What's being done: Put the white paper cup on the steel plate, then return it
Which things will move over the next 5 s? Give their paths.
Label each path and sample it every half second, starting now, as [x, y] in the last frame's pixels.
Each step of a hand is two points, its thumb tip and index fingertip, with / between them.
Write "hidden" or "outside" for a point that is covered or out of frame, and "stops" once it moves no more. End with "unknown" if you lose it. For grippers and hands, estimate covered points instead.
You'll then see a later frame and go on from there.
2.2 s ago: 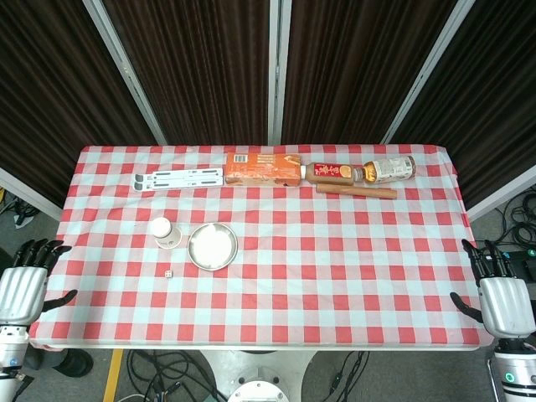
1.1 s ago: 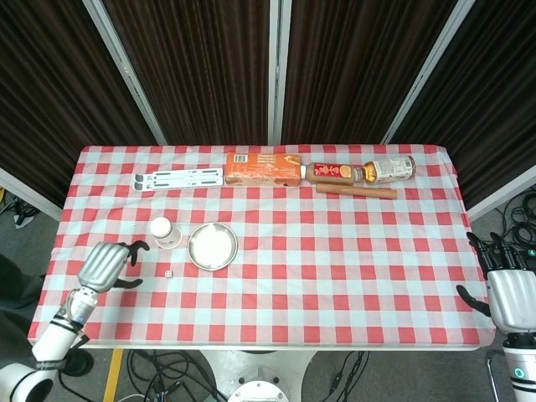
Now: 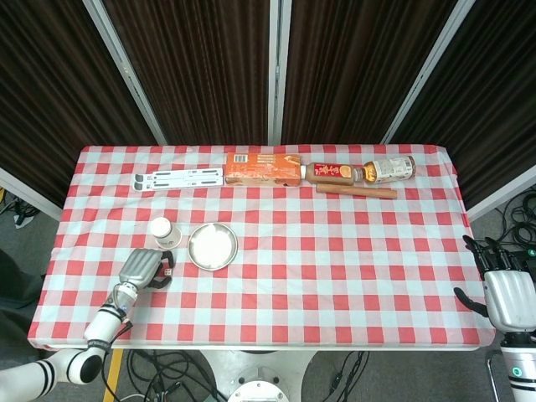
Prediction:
white paper cup: [165, 233] [165, 233] [165, 233] [165, 233] [165, 233] [165, 233] [165, 233] [166, 238] [192, 234] [210, 237] [212, 241]
small white die: [168, 274] [172, 270] [195, 256] [209, 244] [210, 239] [210, 239] [210, 239] [210, 239] hidden hidden hidden
left robot hand: [170, 278]/[172, 266] [174, 274]/[174, 265] [196, 261]/[198, 251] [210, 257]/[215, 234] [188, 249]/[191, 215] [174, 244]/[172, 209] [174, 245]/[170, 211] [175, 240]/[167, 224] [202, 238]/[198, 221] [222, 242]/[219, 225] [224, 246]/[221, 229]
right robot hand: [455, 289]/[464, 236] [456, 290]/[464, 237] [453, 291]/[460, 238] [443, 295]/[444, 243] [442, 293]/[443, 241] [444, 292]/[446, 240] stops

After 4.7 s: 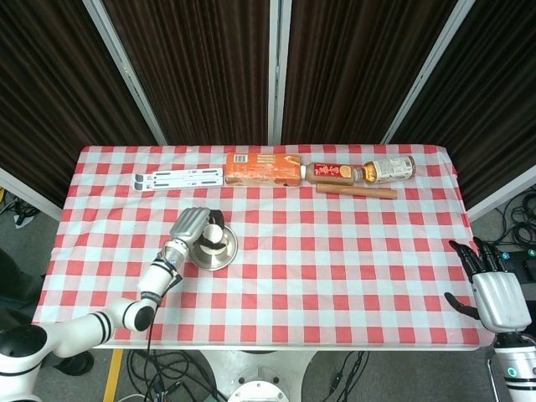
white paper cup: [214, 240] [212, 241] [211, 245] [209, 240] [207, 250] [209, 246] [207, 243] [206, 243] [203, 242] [183, 223] [176, 215]
left robot hand: [225, 245]/[223, 228] [223, 246]/[220, 230] [222, 250]/[219, 233] [220, 244]/[217, 227] [218, 255]/[215, 239] [220, 251]/[217, 234] [218, 247]/[216, 231] [217, 248]/[215, 232] [218, 250]/[215, 234] [196, 226]/[191, 210] [178, 214]/[169, 182]

